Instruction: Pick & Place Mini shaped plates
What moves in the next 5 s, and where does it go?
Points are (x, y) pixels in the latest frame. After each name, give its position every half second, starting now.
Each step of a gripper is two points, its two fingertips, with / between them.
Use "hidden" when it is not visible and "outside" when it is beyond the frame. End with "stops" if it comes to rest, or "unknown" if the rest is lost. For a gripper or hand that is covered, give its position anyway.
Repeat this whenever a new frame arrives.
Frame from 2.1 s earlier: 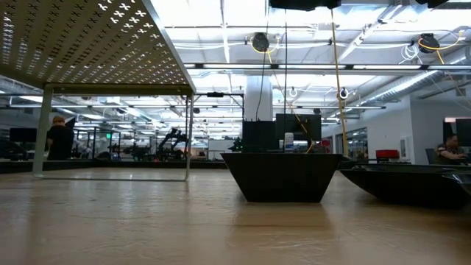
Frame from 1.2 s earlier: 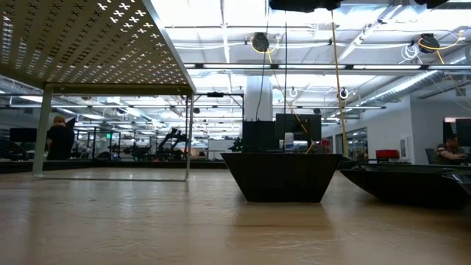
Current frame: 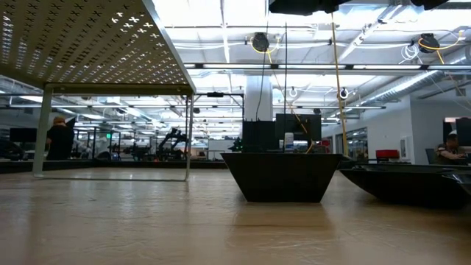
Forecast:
black square bowl: (282, 177) (282, 177) (282, 177) (282, 177) (282, 177) (282, 177) (282, 177) (279, 168) (289, 166) (300, 175) (303, 178)
robot's left gripper: (96, 32)/(95, 32) (87, 46)/(87, 46) (93, 50)/(82, 43) (88, 35)/(69, 26) (109, 33)/(92, 27) outside (149, 29)/(147, 26) (150, 30)/(148, 29) stops
robot's right gripper: (269, 8)/(281, 6) (269, 9)/(281, 6) (269, 9)/(281, 7) (269, 9)/(281, 7) (269, 12)/(280, 10) (260, 40)/(265, 43) (283, 127)/(279, 128) (294, 146)/(292, 151) (334, 154)/(325, 163) (328, 153)/(321, 160) (314, 129)/(311, 135)

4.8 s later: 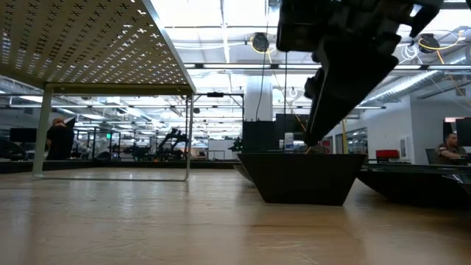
black square bowl: (303, 178) (303, 178) (303, 178) (307, 178) (322, 173) (311, 149) (274, 105) (237, 60) (233, 57) (229, 54) (213, 43)
shallow black plate: (425, 186) (425, 186) (425, 186) (434, 186) (458, 187) stops
robot's left gripper: (150, 31)/(147, 30) (150, 32)/(147, 30) (150, 32)/(147, 30) (150, 32)/(147, 30) (150, 32)/(147, 30) (149, 32)/(147, 30) (182, 44)/(181, 41) (208, 50)/(212, 48) (216, 59)/(219, 57) (217, 60)/(220, 58) (210, 51)/(210, 51)
robot's right gripper: (316, 135)/(311, 143) (325, 151)/(321, 155) (336, 154)/(331, 157) (334, 161)/(331, 162) (332, 162)/(332, 162) (309, 113)/(309, 113) (263, 53)/(263, 53) (261, 51)/(261, 51) (257, 49)/(257, 49) (254, 46)/(254, 46) (251, 35)/(254, 34)

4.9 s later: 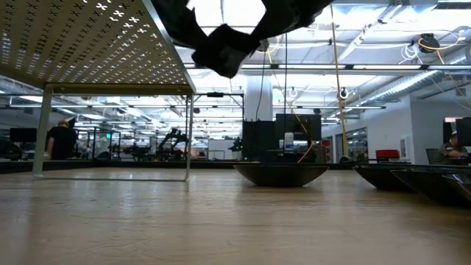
black square bowl: (225, 51) (162, 10) hidden hidden hidden hidden hidden hidden hidden hidden hidden
shallow black plate: hidden hidden hidden hidden hidden hidden hidden hidden hidden (404, 151) (341, 109)
robot's left gripper: (215, 55)/(215, 55) (171, 32)/(171, 31) (79, 7)/(79, 6) (86, 5)/(84, 2) (87, 2)/(87, 1) (115, 4)/(115, 4) (123, 36)/(121, 33) stops
robot's right gripper: (252, 39)/(253, 38) (249, 19)/(257, 18) (248, 21)/(257, 20) (248, 21)/(257, 20) (248, 24)/(256, 25) (359, 72)/(361, 78) outside outside outside (457, 160)/(457, 160) (344, 108)/(344, 108)

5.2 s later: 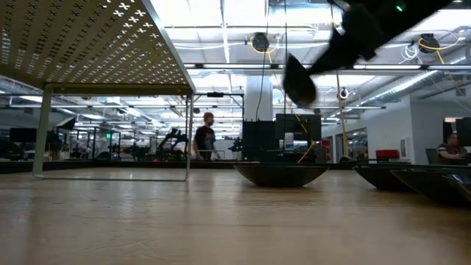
shallow black plate: (299, 81) (224, 7) (169, 24) (174, 25) (163, 23) (155, 24) (154, 28) (149, 30) stops
robot's right gripper: (304, 76)/(304, 76) outside (178, 22)/(178, 22) (183, 23)/(183, 23) outside (165, 9)/(165, 9) (169, 13)/(167, 14) (191, 41)/(190, 41) (252, 113)/(252, 110) (278, 164)/(277, 161) (280, 169)/(278, 167)

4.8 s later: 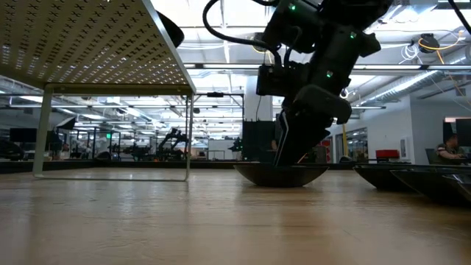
shallow black plate: (281, 175) (281, 175) (288, 167) (277, 150) (219, 80) (204, 59) (203, 54) (201, 49) (207, 47) (207, 45) (199, 31)
robot's left gripper: (123, 34)/(122, 32) (123, 34)/(122, 31) (123, 34)/(122, 32) (123, 34)/(122, 31) (123, 34)/(122, 31) outside (162, 26)/(163, 25) (178, 48)/(179, 47) (179, 50)/(183, 46) (191, 55)/(197, 52) (189, 43)/(189, 43)
robot's right gripper: (279, 169)/(278, 167) (280, 169)/(279, 168) (287, 176)/(286, 176) (275, 145)/(275, 145) (224, 56)/(224, 56) (223, 44)/(223, 44) (219, 49)/(219, 49) (214, 37)/(214, 37) (223, 39)/(223, 39) (222, 33)/(222, 33) (216, 18)/(221, 18)

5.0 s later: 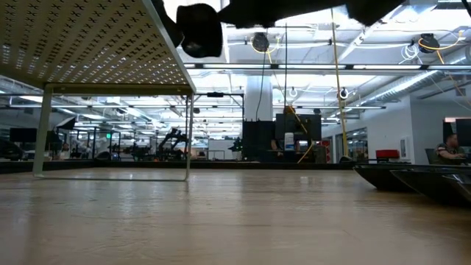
shallow black plate: (199, 31) hidden hidden (121, 6) (149, 26) stops
shallow black plate: (405, 177) (405, 177) (405, 177) (405, 177) (405, 177) (405, 177) (405, 177) (405, 177) (405, 177) (399, 177) (391, 177)
robot's left gripper: (189, 43)/(189, 43) (148, 3)/(148, 3) (122, 20)/(122, 17) (123, 23)/(123, 20) (138, 25)/(136, 4) (138, 8)/outside (135, 40)/(129, 27) (131, 40)/(122, 26) stops
robot's right gripper: (216, 18)/(221, 18) (246, 28)/(261, 20) (247, 28)/(261, 21) (247, 28)/(261, 21) (247, 29)/(261, 22) (248, 26)/(261, 19) (282, 10)/(285, 15) (372, 130)/(364, 129) (382, 167)/(372, 165) (375, 171)/(368, 170) (357, 164)/(357, 164)

